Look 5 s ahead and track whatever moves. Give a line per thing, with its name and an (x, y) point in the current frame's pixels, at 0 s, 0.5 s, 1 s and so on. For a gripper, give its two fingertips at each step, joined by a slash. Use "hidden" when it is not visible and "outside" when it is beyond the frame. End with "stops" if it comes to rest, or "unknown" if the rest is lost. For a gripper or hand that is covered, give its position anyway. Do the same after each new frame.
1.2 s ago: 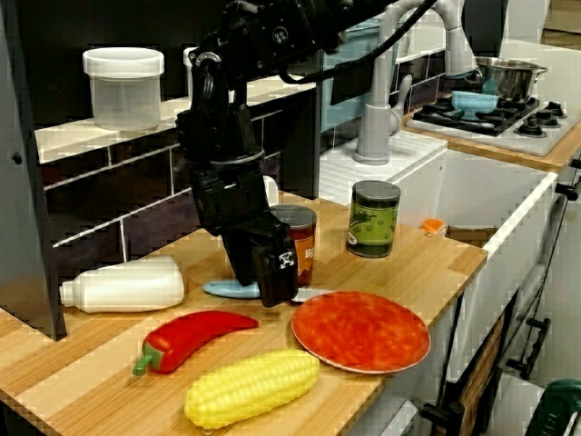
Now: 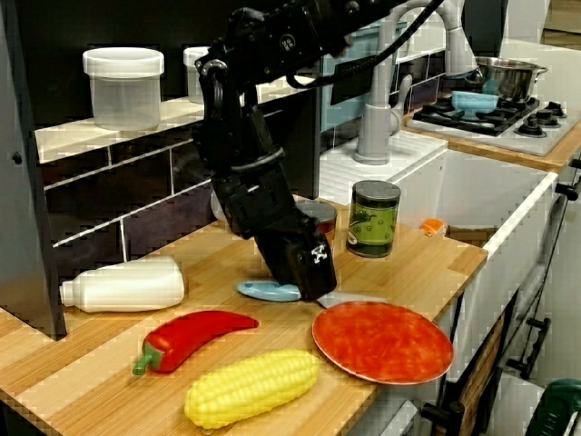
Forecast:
black robot gripper: (290, 284)/(318, 296) (278, 268)/(312, 284) (281, 269)/(316, 288) (287, 274)/(323, 295) (292, 279)/(328, 302) (290, 280)/(326, 303) (285, 279)/(322, 302) (280, 279)/(316, 301) (274, 286)/(302, 302) (274, 288)/(297, 300) (278, 286)/(297, 296)

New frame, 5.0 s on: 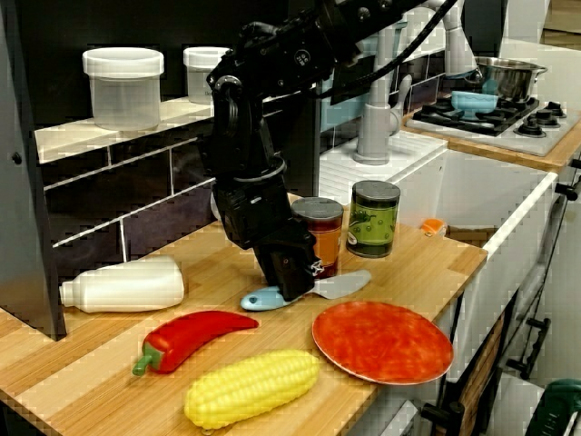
knife with blue handle: (306, 291) (314, 295) (319, 298) stops
black robot gripper: (278, 286)/(297, 296) (290, 282)/(304, 288) (293, 276)/(309, 284) (284, 270)/(311, 286) (274, 263)/(313, 288) (259, 260)/(303, 290) (239, 260)/(285, 291) (221, 260)/(268, 292) (210, 259)/(253, 292) (200, 258)/(239, 292) (193, 258)/(231, 292)

